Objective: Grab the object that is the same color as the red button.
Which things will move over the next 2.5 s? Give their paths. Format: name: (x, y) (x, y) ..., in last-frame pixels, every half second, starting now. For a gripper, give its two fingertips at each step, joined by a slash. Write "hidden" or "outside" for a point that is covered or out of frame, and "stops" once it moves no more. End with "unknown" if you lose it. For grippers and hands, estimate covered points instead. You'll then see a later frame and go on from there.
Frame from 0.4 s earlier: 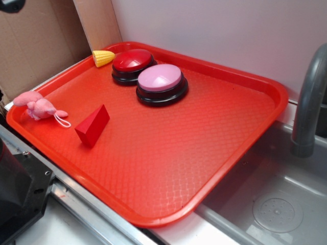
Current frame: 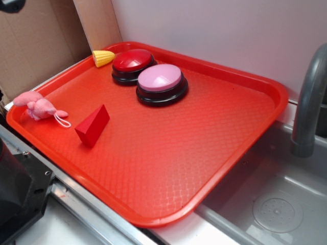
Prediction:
red triangular block: (92, 126) (92, 126) (92, 126) (89, 107) (84, 75) (79, 44)
robot's right gripper: outside/(19, 10) (48, 54)/(82, 61) (77, 106)/(107, 114) (87, 128)/(116, 134) (85, 115)/(103, 118) (77, 48)/(96, 50)

